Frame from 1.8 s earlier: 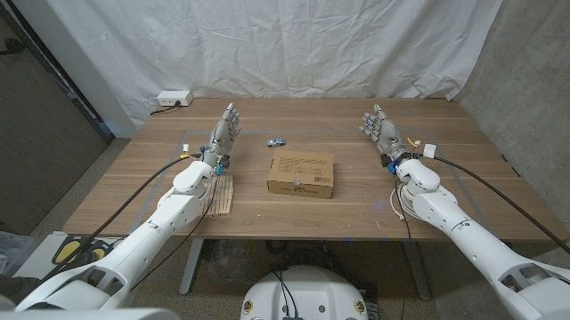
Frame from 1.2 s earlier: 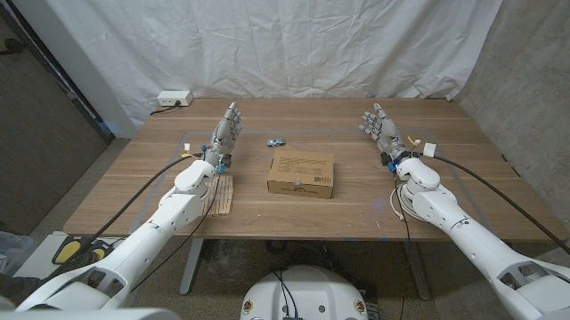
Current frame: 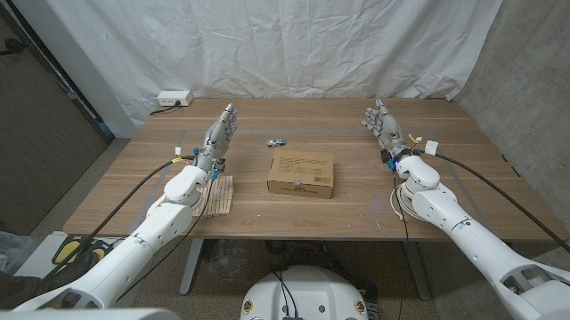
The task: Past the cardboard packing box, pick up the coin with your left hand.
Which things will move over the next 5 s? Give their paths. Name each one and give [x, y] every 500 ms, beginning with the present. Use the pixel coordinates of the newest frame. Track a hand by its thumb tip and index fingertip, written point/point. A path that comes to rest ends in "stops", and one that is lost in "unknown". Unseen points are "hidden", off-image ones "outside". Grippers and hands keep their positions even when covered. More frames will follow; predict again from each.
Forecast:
left robot hand: [231, 105]/[235, 111] [232, 107]/[235, 113] [233, 108]/[236, 114] [234, 108]/[236, 113] [236, 112]/[236, 111] [240, 118]/[238, 110] [242, 122]/[239, 111] [245, 124]/[240, 111] [248, 127]/[242, 111] [252, 130]/[244, 110] [257, 134]/[246, 109]

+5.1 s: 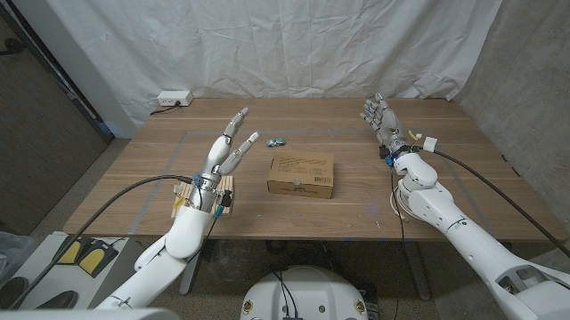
left robot hand: [257, 134]/[247, 108] [265, 138]/[251, 111] [272, 142]/[256, 114] [272, 142]/[254, 115] [273, 142]/[252, 115] [277, 145]/[255, 116] [280, 150]/[260, 118] [282, 154]/[265, 121] [283, 159]/[269, 124] [278, 160]/[272, 128] [276, 162]/[275, 136]
right robot hand: [378, 94]/[367, 101] [377, 95]/[367, 102] [377, 95]/[366, 102] [379, 95]/[368, 103] [382, 94]/[370, 103] [384, 95]/[373, 104] [386, 96]/[374, 104] stops

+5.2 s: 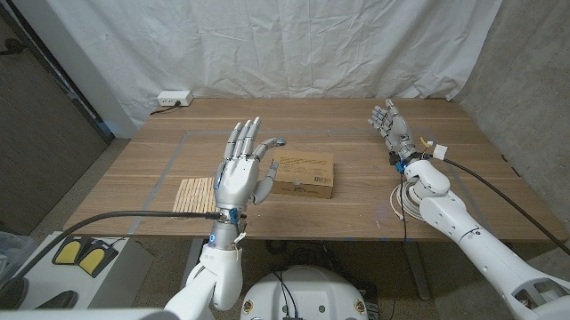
left robot hand: [275, 163]/[277, 140] [276, 164]/[279, 145] [279, 164]/[280, 149] [283, 165]/[283, 152] [287, 170]/[288, 155] [291, 174]/[290, 158] [293, 177]/[291, 162] [296, 181]/[293, 167] [297, 184]/[295, 171] stops

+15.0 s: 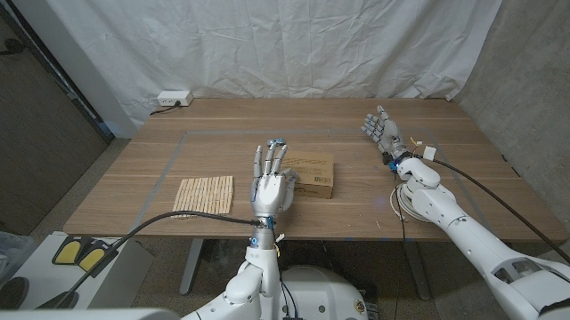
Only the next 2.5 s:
small silver coin: [295, 175] [294, 172] [294, 166] [295, 161] [294, 156] [293, 150]
left robot hand: [294, 177]/[296, 173] [293, 173]/[294, 170] [293, 168]/[294, 164] [294, 163]/[295, 159] [293, 158]/[294, 154] [291, 151]/[293, 148]

